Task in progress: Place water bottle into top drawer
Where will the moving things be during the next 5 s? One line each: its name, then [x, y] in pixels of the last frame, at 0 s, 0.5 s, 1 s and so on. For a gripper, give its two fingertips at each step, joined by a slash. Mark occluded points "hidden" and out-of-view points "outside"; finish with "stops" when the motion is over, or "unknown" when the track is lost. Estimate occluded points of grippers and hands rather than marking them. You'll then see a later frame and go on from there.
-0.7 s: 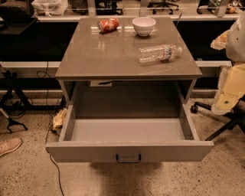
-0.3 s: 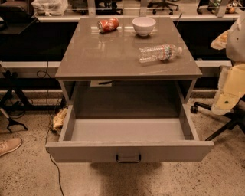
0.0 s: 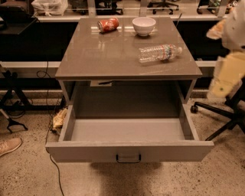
robot gripper with yellow fingers: [214, 100]/[212, 87] [193, 70]/[193, 58] [171, 55]/[171, 42] [168, 54]/[168, 42] [162, 56]/[162, 44] [153, 58]/[154, 47] [148, 62]/[149, 49] [147, 65]/[147, 51] [150, 64]/[150, 53] [152, 62]/[152, 55] [152, 64]/[152, 56]

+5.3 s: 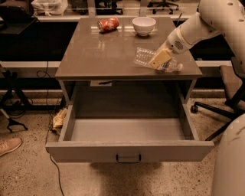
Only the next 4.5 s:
clear plastic water bottle: [157, 61] [159, 63] [165, 67] [159, 93] [157, 109] [148, 112] [138, 114] [126, 115] [115, 115] [109, 119]
robot gripper with yellow fingers: [151, 66]/[152, 59] [152, 68]/[153, 60] [158, 73]/[159, 65] [152, 97]/[153, 89] [149, 114]/[150, 105] [141, 117]/[142, 109] [131, 118]/[132, 111] [120, 118]/[122, 112] [108, 119]/[111, 113] [105, 125]/[109, 113]

